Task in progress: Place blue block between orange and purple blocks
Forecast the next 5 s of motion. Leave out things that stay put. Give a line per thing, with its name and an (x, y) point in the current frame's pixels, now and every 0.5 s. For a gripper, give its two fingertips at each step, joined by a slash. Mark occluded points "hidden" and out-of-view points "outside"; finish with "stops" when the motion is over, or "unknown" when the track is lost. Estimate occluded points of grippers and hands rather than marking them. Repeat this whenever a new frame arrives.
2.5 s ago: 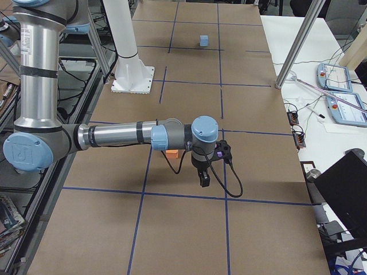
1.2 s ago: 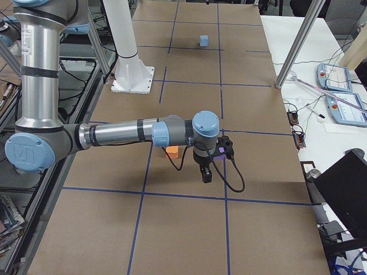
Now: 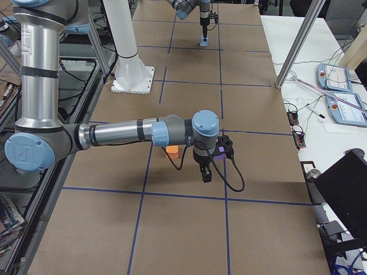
light blue block: (204, 41) (204, 41) (204, 41) (207, 51) (202, 68) (200, 76) stops
left gripper: (207, 182)/(207, 179) (207, 182)/(207, 179) (206, 183)/(206, 179) (206, 183)/(206, 180) (205, 184)/(205, 180) (207, 181)/(207, 178) (211, 177)/(210, 173) (214, 170)/(213, 166) (212, 135)/(211, 132) (210, 101)/(209, 98) (206, 84)/(206, 81)
right gripper: (205, 41)/(205, 38) (205, 42)/(205, 39) (205, 44)/(205, 40) (207, 55)/(207, 49) (203, 72)/(202, 67) (203, 72)/(203, 67) (207, 57)/(207, 53) (211, 43)/(211, 41) outside outside outside

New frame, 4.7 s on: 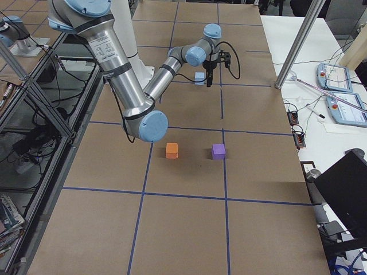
light blue block: (200, 78) (200, 78) (200, 78) (200, 78) (201, 79) (204, 80) (206, 99) (206, 124) (196, 145) (193, 150) (192, 152)
left gripper: (209, 87)/(209, 85) (205, 81)/(205, 78) (201, 78)/(201, 74) (200, 81)/(200, 76) (200, 82)/(201, 78) (204, 83)/(204, 79) (206, 102)/(206, 97) (207, 128)/(205, 122) (198, 149)/(196, 143) (199, 154)/(197, 149) (202, 168)/(202, 164)

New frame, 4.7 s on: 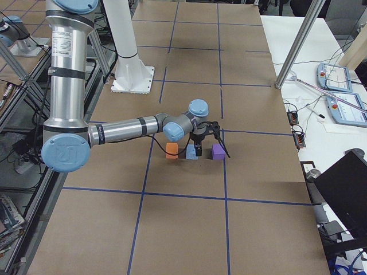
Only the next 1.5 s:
left gripper: (199, 156)/(198, 151) (205, 176)/(204, 172) (205, 186)/(205, 182) (203, 188)/(203, 185)

